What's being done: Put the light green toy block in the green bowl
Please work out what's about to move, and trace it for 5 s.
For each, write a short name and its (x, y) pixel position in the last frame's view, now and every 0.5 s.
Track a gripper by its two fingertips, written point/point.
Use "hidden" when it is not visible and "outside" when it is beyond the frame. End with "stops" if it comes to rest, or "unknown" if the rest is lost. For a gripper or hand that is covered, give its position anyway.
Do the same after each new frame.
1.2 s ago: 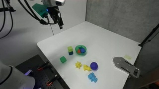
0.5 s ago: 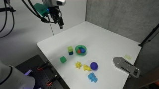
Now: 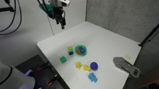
light green toy block: (70, 49) (70, 49) (70, 49) (70, 49) (70, 49) (70, 49) (70, 49) (72, 46) (76, 44) (80, 46) (80, 46)
gripper: (63, 29)/(58, 25) (66, 34)/(63, 30) (69, 39)/(66, 35) (70, 40)/(68, 36) (72, 43)/(69, 39) (72, 48)/(69, 44) (72, 50)/(70, 47) (72, 48)/(70, 45) (77, 44)/(75, 42) (81, 45)/(79, 41) (81, 45)/(79, 41)

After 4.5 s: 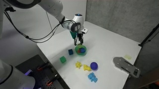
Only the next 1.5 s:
gripper: (81, 45)/(80, 41) (81, 45)/(79, 41) (80, 44)/(77, 40) (77, 45)/(73, 41)

